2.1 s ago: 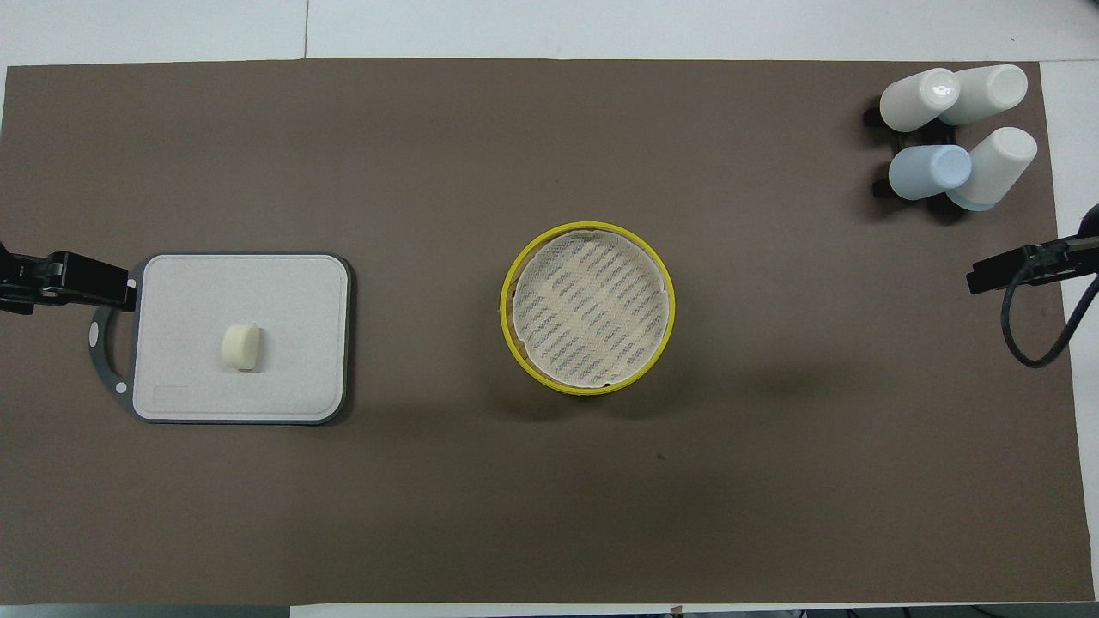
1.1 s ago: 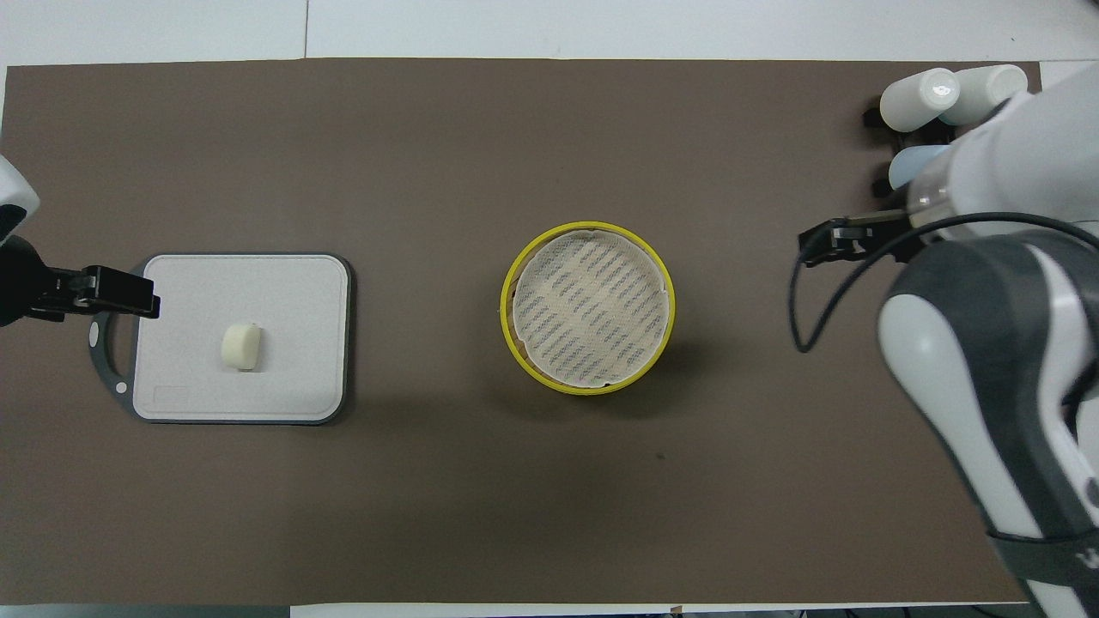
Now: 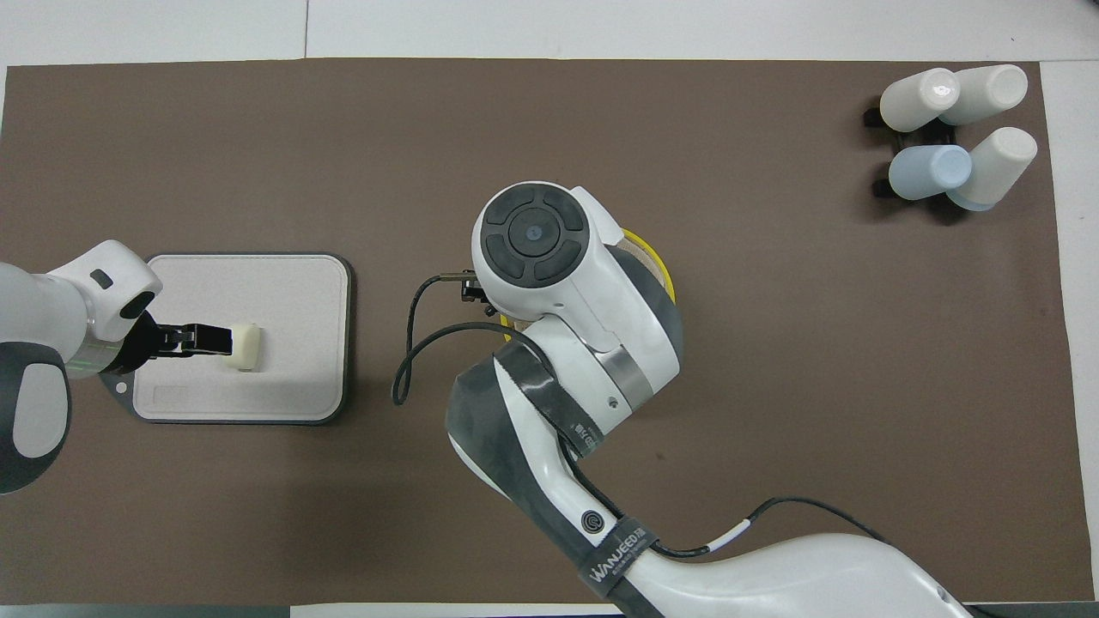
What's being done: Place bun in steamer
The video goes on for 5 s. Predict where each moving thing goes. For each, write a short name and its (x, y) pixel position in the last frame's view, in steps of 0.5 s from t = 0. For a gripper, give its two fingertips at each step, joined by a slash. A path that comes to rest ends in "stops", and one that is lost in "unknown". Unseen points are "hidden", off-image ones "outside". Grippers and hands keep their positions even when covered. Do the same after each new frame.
small white bun: (242, 347) (242, 347) (242, 347) (242, 347) (241, 335) (357, 272) hidden hidden hidden (575, 304) (575, 304)
yellow-rimmed woven steamer lid: (587, 307) (588, 307) (592, 306) (668, 242) hidden (841, 175) (855, 175) (867, 179) (865, 180) (845, 182) hidden
robot's left gripper: (238, 336)/(171, 341) (258, 337)/(195, 337) (262, 340)/(201, 339) (251, 338)/(223, 338) (246, 331)/(233, 331) (345, 245)/(330, 249) (542, 266)/(523, 269) (579, 291)/(559, 293) (591, 294)/(553, 301) (538, 269)/(470, 288) (348, 258)/(272, 289)
robot's right gripper: (546, 304)/(479, 303) (543, 312)/(488, 311) (517, 312)/(505, 312) (581, 249)/(574, 249) (702, 187)/(695, 188) (769, 179)/(762, 180) (797, 179)/(790, 179) (794, 181)/(787, 182) (792, 185)/(784, 185) (746, 189)/(738, 189) (593, 253)/(586, 252)

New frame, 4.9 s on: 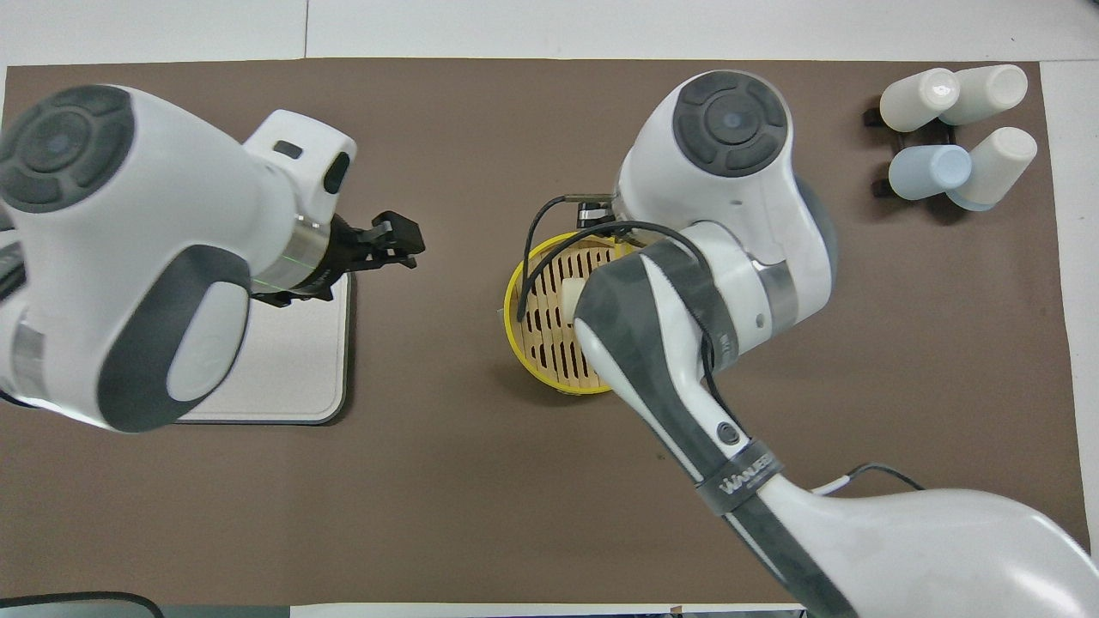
robot's left gripper: (404, 256)/(329, 287) (176, 276)/(91, 294) (141, 297)/(50, 305) (119, 295)/(23, 303) (133, 278)/(40, 286) (117, 280)/(21, 281) stops
robot's right gripper: (627, 235)/(620, 234) (521, 290)/(514, 290) (508, 294)/(501, 294) (508, 303)/(501, 303) (511, 303)/(500, 303) (568, 272)/(509, 266) (778, 198)/(699, 209) (938, 214)/(855, 226) (993, 241)/(909, 249) (1014, 251)/(929, 256) (1013, 251)/(928, 256)

